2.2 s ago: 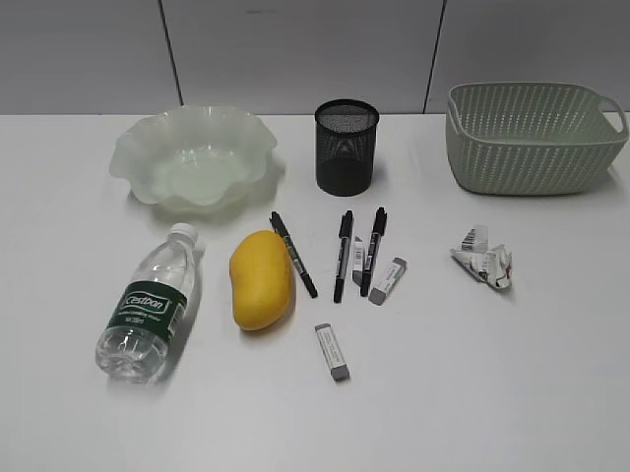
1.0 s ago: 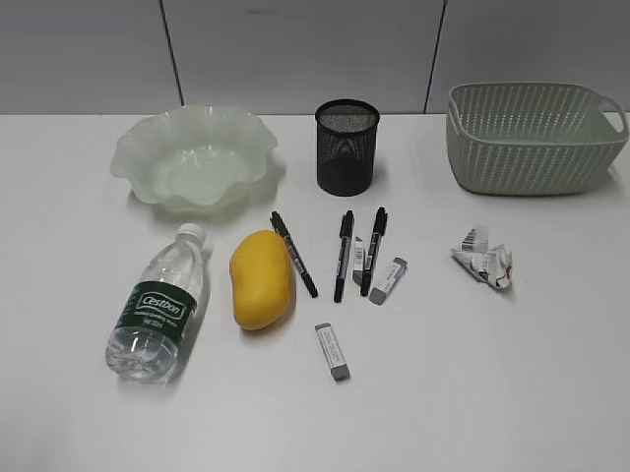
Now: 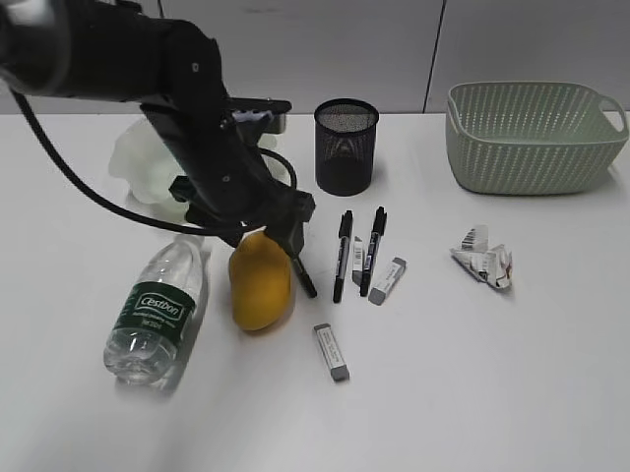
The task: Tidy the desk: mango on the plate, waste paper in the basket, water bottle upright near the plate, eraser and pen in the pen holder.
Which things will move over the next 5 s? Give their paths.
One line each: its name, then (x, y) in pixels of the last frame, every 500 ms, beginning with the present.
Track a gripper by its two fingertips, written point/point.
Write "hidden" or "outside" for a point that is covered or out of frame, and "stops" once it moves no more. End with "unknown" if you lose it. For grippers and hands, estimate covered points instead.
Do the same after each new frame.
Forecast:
yellow mango: (261, 279) (259, 279) (245, 227) (208, 106) (195, 152) stops
robot's left gripper: (241, 239)/(292, 249) (234, 253)/(285, 265) (243, 204)/(294, 212) (167, 90)/(213, 93) (161, 126)/(211, 131) (109, 60)/(151, 63) outside outside stops
robot's right gripper: outside outside outside outside outside outside outside outside outside (548, 231)/(591, 231) (482, 266)/(490, 266)

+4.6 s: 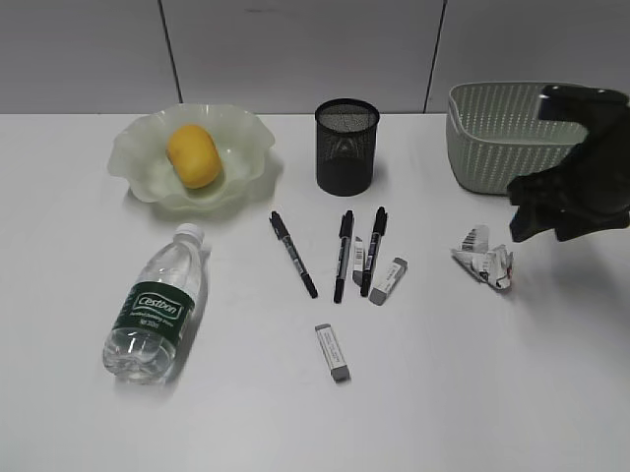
crumpled waste paper: (483, 260) (483, 260) hidden hidden (516, 157) stops
clear water bottle with green label: (156, 305) (155, 305) (155, 305) (155, 305) (155, 305) (155, 305) (155, 305) (155, 305) (152, 285) (137, 226) (138, 197)
robot's left gripper: outside outside outside outside outside outside outside (130, 231)/(180, 243) (158, 268)/(193, 275) (124, 141)/(161, 156) (130, 140)/(165, 153)
robot's right gripper: (520, 232)/(561, 233) (489, 258)/(491, 258) (546, 91)/(548, 90) (526, 86)/(574, 78) outside outside outside stops

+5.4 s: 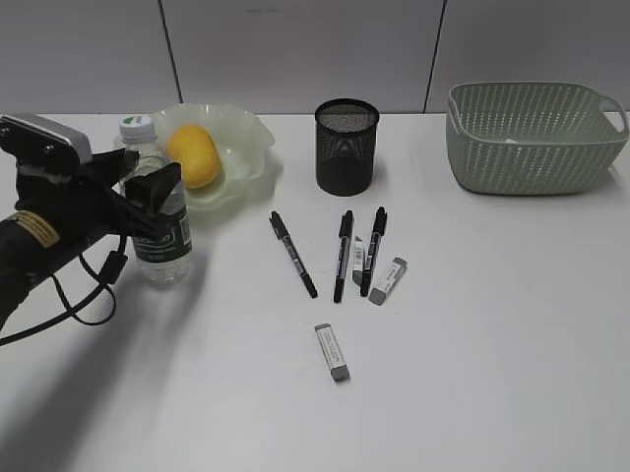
black marker pen: (373, 252) (373, 252) (373, 252) (373, 252) (373, 252) (373, 252) (373, 252) (373, 252) (392, 228) (412, 201) hidden
grey eraser in white sleeve: (388, 281) (388, 281) (388, 281) (388, 281) (388, 281) (388, 281) (388, 281) (388, 281) (401, 282) (416, 282) (416, 282)
robot's left gripper: (142, 160)/(175, 173) (132, 174)/(175, 194) (39, 65)/(92, 77) outside stops
robot's right gripper: outside outside outside outside outside (587, 245)/(627, 237) (389, 196)/(418, 194) (365, 213)/(394, 213) (375, 223)/(388, 223) (396, 110)/(407, 109) outside

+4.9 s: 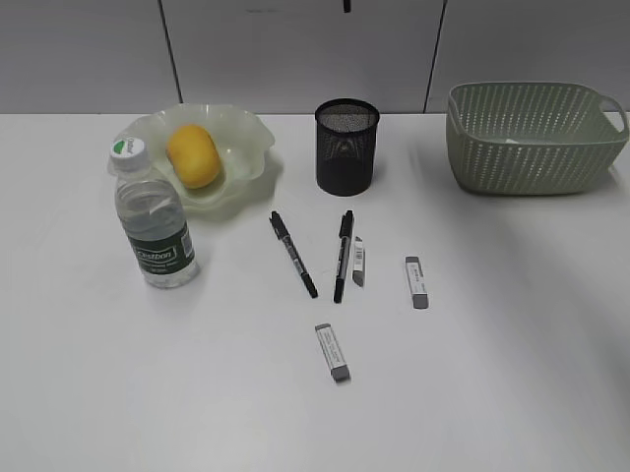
black marker pen: hidden (327, 35) (323, 68) (337, 96) (357, 140) stops
robot's left gripper: outside outside outside outside outside outside outside outside outside/(24, 138) (273, 207)/(321, 215) (281, 202)/(318, 201)
robot's right gripper: outside outside (313, 28)/(322, 25) (317, 59)/(344, 50) (439, 71)/(477, 54) outside outside stops

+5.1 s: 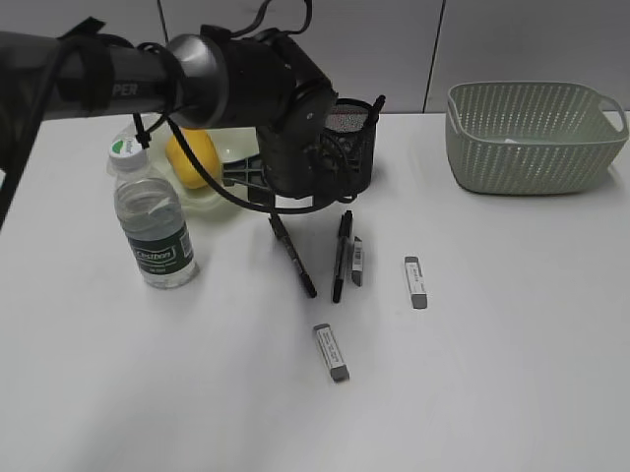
black marker pen: (293, 254) (293, 255) (313, 169) (337, 64) (346, 37) (354, 49) (354, 59) (355, 98) (356, 135) stops
robot's left gripper: (275, 202)/(311, 201) (272, 224)/(299, 220) (283, 222)/(292, 220) (344, 11)/(354, 11) outside outside (363, 11)/(371, 13) (359, 29)/(372, 34) (341, 9)/(359, 14) (187, 8)/(204, 14) outside

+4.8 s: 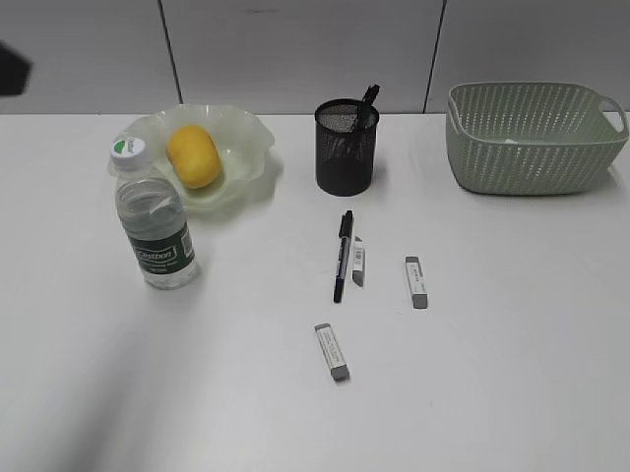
black marker pen: (343, 256) (343, 256) (343, 256) (343, 256) (343, 256) (343, 256) (343, 256) (338, 245) (328, 221) (317, 197) (335, 98)
grey eraser in white sleeve: (358, 262) (358, 262) (358, 262) (358, 262) (358, 262) (358, 262) (358, 262) (364, 261) (378, 258) (392, 256) (394, 256)
robot's left gripper: outside/(20, 73) outside stops
robot's right gripper: outside outside outside outside outside (547, 210)/(587, 210) (410, 200)/(444, 200) (336, 216)/(367, 214) (331, 233)/(358, 231) (311, 188)/(322, 186) (305, 4)/(316, 0)

